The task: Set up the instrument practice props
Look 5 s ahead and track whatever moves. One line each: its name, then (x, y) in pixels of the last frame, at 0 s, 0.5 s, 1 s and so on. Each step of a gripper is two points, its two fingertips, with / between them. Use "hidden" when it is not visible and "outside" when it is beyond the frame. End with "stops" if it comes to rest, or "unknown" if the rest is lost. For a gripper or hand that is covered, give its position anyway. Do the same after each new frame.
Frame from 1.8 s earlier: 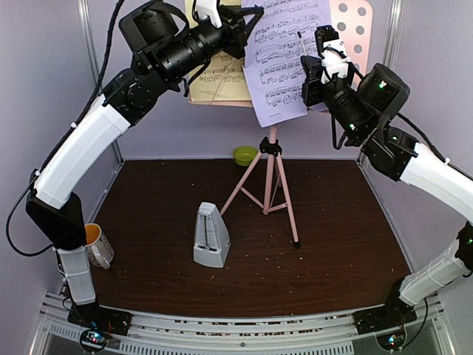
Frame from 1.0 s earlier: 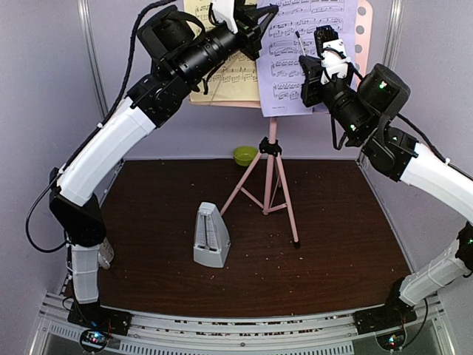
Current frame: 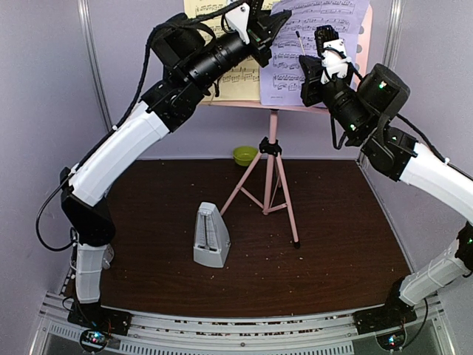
robot's left gripper: (288, 13)/(288, 13) (285, 10)/(296, 19) (278, 4)/(294, 17) (243, 5)/(264, 22) (214, 35)/(235, 51) (206, 43)/(227, 59) (202, 41)/(224, 56) (206, 48)/(227, 64) (195, 56)/(215, 66) (157, 54)/(182, 59) (168, 55)/(194, 59)
robot's right gripper: (301, 58)/(302, 58) (301, 58)/(302, 57) (299, 58)/(305, 57) (312, 52)/(334, 48) (368, 60)/(384, 63) (345, 67)/(353, 71) (374, 23)/(381, 28) (370, 38)/(378, 42) (355, 54)/(362, 60) (358, 67)/(376, 77) (344, 75)/(367, 83)

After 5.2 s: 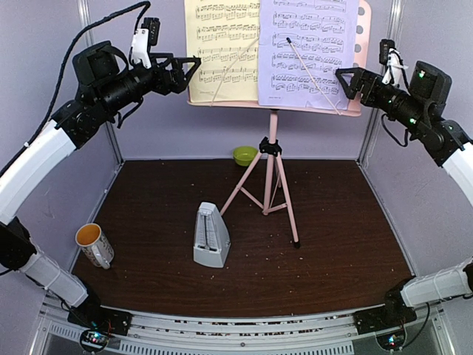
lavender sheet music page: (307, 46) (310, 46) (313, 47) (315, 47) (318, 48) stops
robot's left gripper: (174, 57)/(200, 62) (178, 56)/(203, 60) (178, 56)/(203, 60) (179, 54)/(205, 59) (183, 55)/(208, 61) (182, 55)/(207, 61) (157, 60)/(184, 65) (135, 133)/(161, 136) (158, 213)/(182, 222) (173, 219)/(198, 228) (197, 218)/(224, 228)
robot's right gripper: (338, 72)/(362, 79) (337, 72)/(359, 75) (350, 70)/(366, 71) (340, 69)/(366, 71) (343, 71)/(361, 73) (351, 72)/(366, 73) (363, 61)/(393, 67) (354, 128)/(380, 132) (320, 180)/(343, 181) (315, 183)/(338, 185) (315, 181)/(338, 185)

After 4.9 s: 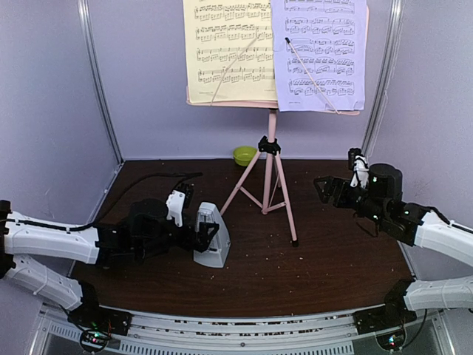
white metronome: (211, 237) (212, 237) (233, 244) (248, 250) (248, 250) (248, 250) (247, 250) (244, 251) stops
clear plastic metronome cover: (207, 231) (208, 231) (225, 239) (240, 244) (240, 244) (240, 244) (238, 244) (232, 245) (204, 237) (196, 239) (191, 245)
robot's left gripper: (191, 216)/(218, 226) (203, 215)/(224, 222) (230, 222)/(244, 233) (239, 212)/(255, 233) (239, 216)/(252, 234) (241, 222)/(251, 235) (239, 223)/(247, 235) (231, 226)/(239, 238) (201, 216)/(210, 225) (196, 219)/(207, 224) (190, 219)/(205, 226)
robot's right gripper: (315, 181)/(339, 184) (314, 181)/(338, 186) (306, 178)/(328, 181) (281, 193)/(300, 191) (258, 214)/(276, 208) (252, 219)/(270, 214) (250, 219)/(267, 212) (246, 221)/(263, 213) (248, 221)/(264, 211) (247, 219)/(266, 208) (264, 199)/(284, 189)

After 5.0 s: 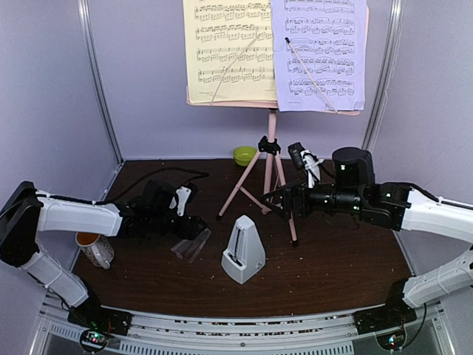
white metronome: (243, 251) (243, 251) (247, 251) (252, 248) (252, 248) (253, 249) (259, 249) (264, 250) (266, 250) (264, 251) (262, 252)
robot's left gripper: (190, 219)/(206, 226) (213, 238)/(220, 244) (226, 253)/(231, 258) (217, 256)/(226, 265) (215, 246)/(223, 258) (206, 238)/(216, 250) (203, 241)/(213, 255) (212, 245)/(222, 260) (238, 255)/(244, 267) (238, 256)/(245, 272) (235, 255)/(241, 270)
robot's right gripper: (261, 199)/(282, 189) (271, 257)/(281, 252) (265, 247)/(271, 245) (269, 227)/(285, 220) (255, 215)/(283, 210) (241, 225)/(277, 223) (245, 226)/(268, 226) (258, 228)/(278, 225) (264, 227)/(282, 225) (263, 229)/(280, 226) (259, 232)/(275, 228)

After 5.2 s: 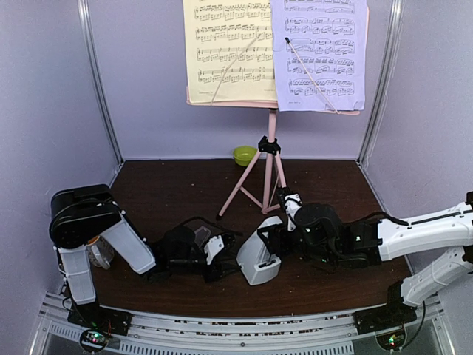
white metronome: (261, 252) (254, 248) (243, 244) (238, 246) (238, 246) (238, 246) (229, 251) stops
robot's left gripper: (236, 257)/(240, 267) (223, 250)/(230, 268) (201, 234)/(214, 249) (199, 230)/(214, 245) (211, 246)/(219, 251) (213, 237)/(220, 240) (200, 213)/(216, 218) (187, 213)/(214, 223) (210, 223)/(242, 233) (218, 227)/(237, 233) (219, 226)/(238, 233)
robot's right gripper: (259, 232)/(275, 228) (255, 227)/(273, 224) (236, 210)/(262, 211) (234, 209)/(270, 209) (269, 228)/(284, 225) (256, 246)/(264, 243) (245, 267)/(254, 263) (239, 270)/(250, 264) (252, 259)/(268, 253) (252, 260)/(266, 255) (242, 262)/(252, 260)

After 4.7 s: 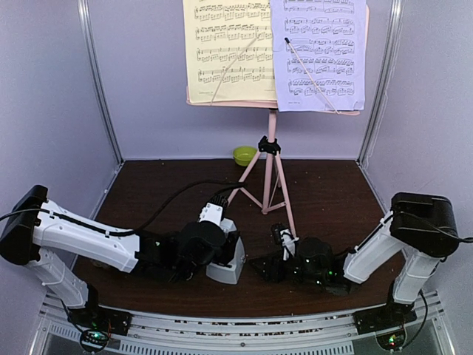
white metronome: (226, 253) (226, 253) (227, 252) (230, 250) (233, 247) stops
robot's left gripper: (218, 226)/(237, 233) (219, 226)/(238, 233) (221, 226)/(239, 233) (219, 224)/(238, 232) (226, 221)/(244, 229) (212, 221)/(235, 237) (194, 224)/(209, 231) (200, 228)/(214, 234) (202, 228)/(214, 234) (202, 228)/(215, 234) (199, 229)/(220, 245)
robot's right gripper: (250, 262)/(261, 258) (245, 262)/(252, 261) (245, 259)/(246, 259) (250, 253)/(250, 253) (254, 251)/(257, 253) (260, 248)/(267, 254) (235, 239)/(257, 234) (229, 240)/(259, 232) (229, 234)/(250, 229) (230, 244)/(257, 235) (239, 248)/(267, 235)

